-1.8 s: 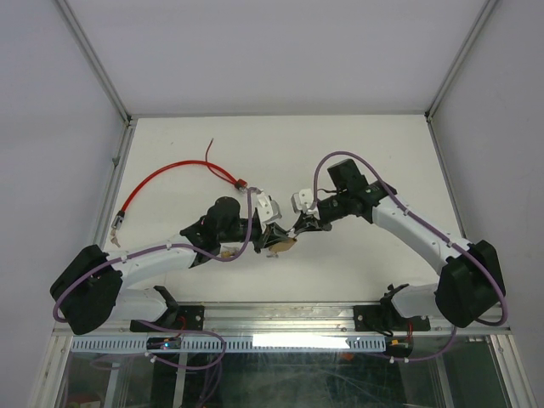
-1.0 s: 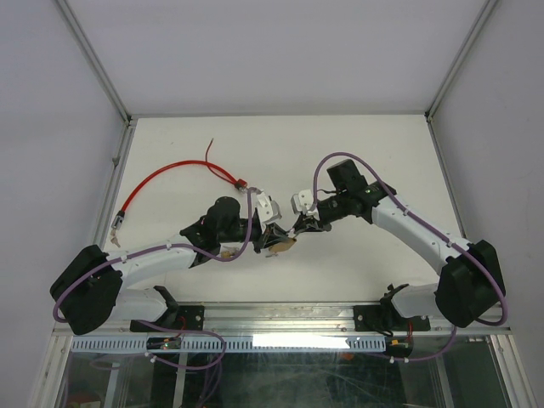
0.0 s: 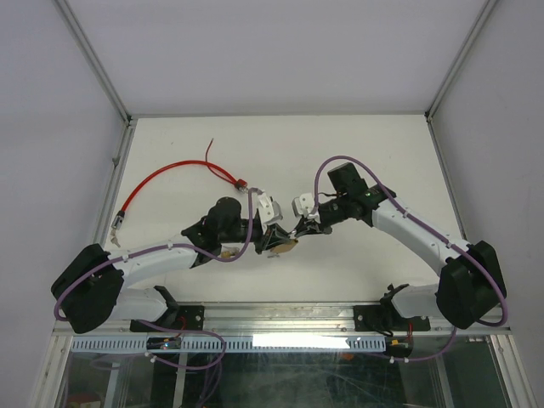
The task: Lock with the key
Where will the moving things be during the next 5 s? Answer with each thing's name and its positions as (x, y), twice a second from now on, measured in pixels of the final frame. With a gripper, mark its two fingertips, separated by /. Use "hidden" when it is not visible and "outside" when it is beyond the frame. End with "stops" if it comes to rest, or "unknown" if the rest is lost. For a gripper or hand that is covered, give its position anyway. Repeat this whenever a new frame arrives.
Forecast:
large brass padlock: (286, 245) (290, 243) (293, 242) (297, 241) (293, 239) (290, 237) (289, 235) (289, 234) (290, 234) (288, 234) (284, 235)
robot's left gripper: (290, 236)/(291, 239) (269, 224)/(281, 252) (280, 229)/(288, 247) (293, 243)/(293, 245) (289, 244)/(290, 247) (286, 239)/(287, 242) (283, 237)/(285, 241) (285, 237)/(287, 241) (286, 237)/(287, 241) (284, 236)/(285, 240) (280, 237)/(282, 241)

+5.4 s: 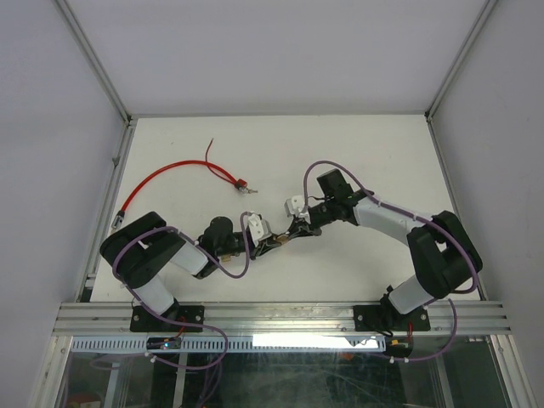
large brass padlock: (283, 238) (279, 238) (276, 239) (277, 241) (279, 242) (278, 242) (275, 243) (273, 244) (285, 250) (294, 245) (301, 236)
bunch of silver keys: hidden hidden hidden hidden hidden hidden hidden hidden (277, 261) (283, 256) (291, 249)
robot's left gripper: (281, 240)/(282, 244) (278, 239)/(279, 243) (274, 239)/(276, 243) (275, 243)/(276, 247) (276, 243)/(278, 247) (275, 244)/(277, 248) (273, 244)/(275, 248) (271, 245)/(272, 250) (273, 246)/(276, 253) (268, 224)/(277, 240) (252, 222)/(266, 241)
robot's right gripper: (285, 239)/(285, 239) (276, 237)/(276, 236) (267, 240)/(266, 239) (268, 241)/(267, 240) (282, 239)/(281, 238) (280, 242)/(280, 241) (277, 244)/(277, 243) (276, 247)/(276, 246) (286, 246)/(285, 246) (310, 240)/(310, 239) (311, 232)/(311, 231)

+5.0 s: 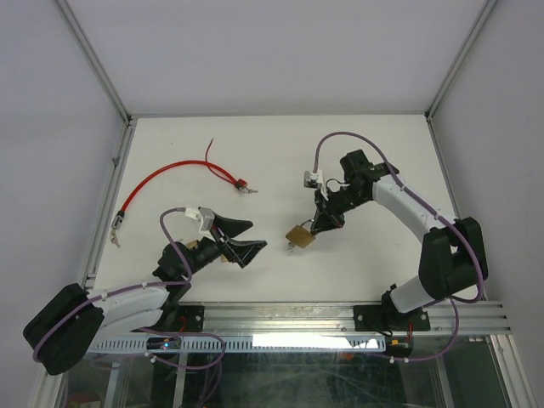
large brass padlock: (302, 235) (304, 229) (307, 226) (307, 225) (307, 224) (308, 223) (317, 214) (327, 204) (339, 188) (342, 180) (344, 173)
bunch of silver keys: (292, 248) (292, 241) (293, 238) (293, 237) (294, 236) (295, 235) (286, 232) (276, 228) (269, 225) (270, 228) (271, 231)
robot's left gripper: (252, 222)/(266, 240) (260, 227)/(271, 241) (274, 231)/(288, 245) (277, 236)/(290, 249) (288, 237)/(298, 247) (296, 230)/(300, 234) (289, 232)/(290, 233) (272, 231)/(273, 231) (269, 226)/(269, 227) (269, 230)/(270, 231) (272, 232)/(272, 233)
robot's right gripper: (311, 231)/(311, 231) (315, 224)/(315, 223) (316, 223)/(316, 223) (317, 223)/(317, 222) (317, 222)/(317, 222) (317, 221)/(317, 221) (315, 219)/(315, 219) (323, 214)/(323, 214) (346, 189)/(346, 189) (348, 171)/(348, 171) (349, 171)/(357, 174)

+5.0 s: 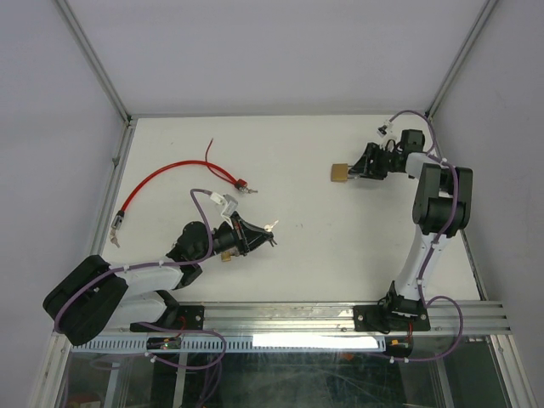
bunch of silver keys: (271, 231) (271, 232) (271, 230) (270, 227) (269, 223) (269, 221) (270, 218) (278, 214) (280, 208) (283, 205) (285, 202)
robot's left gripper: (272, 233)/(272, 233) (272, 233)/(272, 234) (272, 231)/(273, 231) (271, 227)/(271, 228) (270, 224)/(270, 224) (271, 223)/(272, 224) (271, 218)/(272, 218) (278, 213)/(279, 213) (281, 207)/(281, 207) (285, 203)/(286, 203) (286, 202)/(287, 201)
robot's right gripper: (350, 172)/(358, 174) (354, 170)/(372, 169) (361, 168)/(381, 160) (338, 183)/(353, 163) (323, 214)/(328, 192) (317, 223)/(319, 199) (310, 229)/(310, 205) (305, 232)/(306, 209) (300, 232)/(303, 210) stops

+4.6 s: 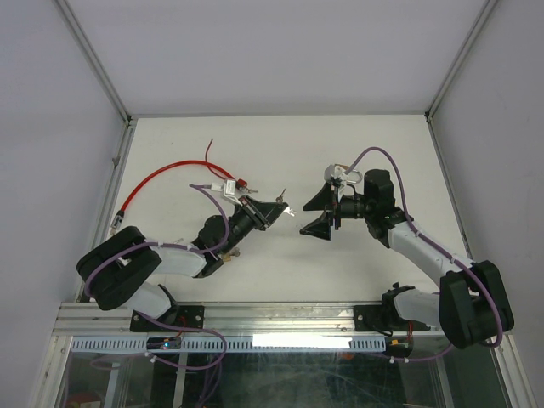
bunch of silver keys: (284, 205) (286, 201) (291, 201) (296, 204) (296, 206) (296, 211) (305, 205) (345, 186) (361, 197) (363, 200) (363, 202)
robot's left gripper: (286, 203)/(286, 203) (287, 199)/(287, 199) (292, 200)/(293, 200) (298, 204)/(299, 204) (299, 206)/(299, 206) (298, 207)/(300, 209) (281, 206)/(291, 213) (250, 214)/(266, 220) (246, 219)/(263, 224) (244, 223)/(262, 227) (241, 221)/(262, 225)
robot's right gripper: (299, 230)/(302, 208) (298, 228)/(302, 209) (296, 225)/(301, 209) (296, 223)/(296, 216) (296, 223)/(296, 220) (296, 223)/(296, 223) (305, 213)/(305, 213) (343, 190)/(343, 190) (365, 203)/(366, 203) (365, 198)/(372, 197) (359, 179)/(366, 175)

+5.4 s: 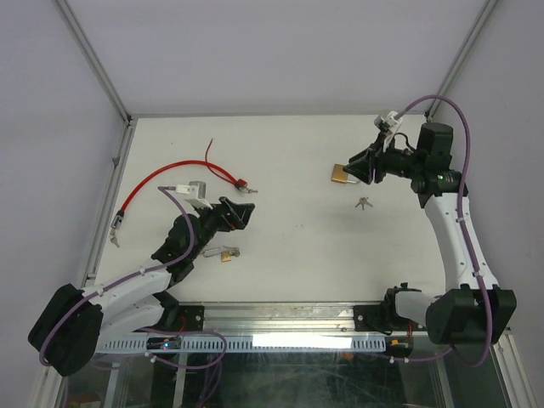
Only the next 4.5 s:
thick red cable lock: (168, 183) (168, 183) (168, 183) (168, 183) (168, 183) (168, 183) (168, 183) (168, 183) (172, 178) (166, 171)
robot's left gripper: (231, 204)/(253, 204) (226, 201)/(242, 195) (220, 202)/(239, 191) (210, 202)/(232, 187) (197, 193)/(219, 174) (204, 171)/(222, 159) (223, 170)/(238, 166) (220, 176)/(232, 172) (225, 175)/(227, 174) (219, 176)/(220, 176)
robot's right gripper: (344, 168)/(350, 161) (337, 190)/(342, 181) (336, 191)/(341, 181) (336, 191)/(341, 182) (336, 191)/(341, 181) stops

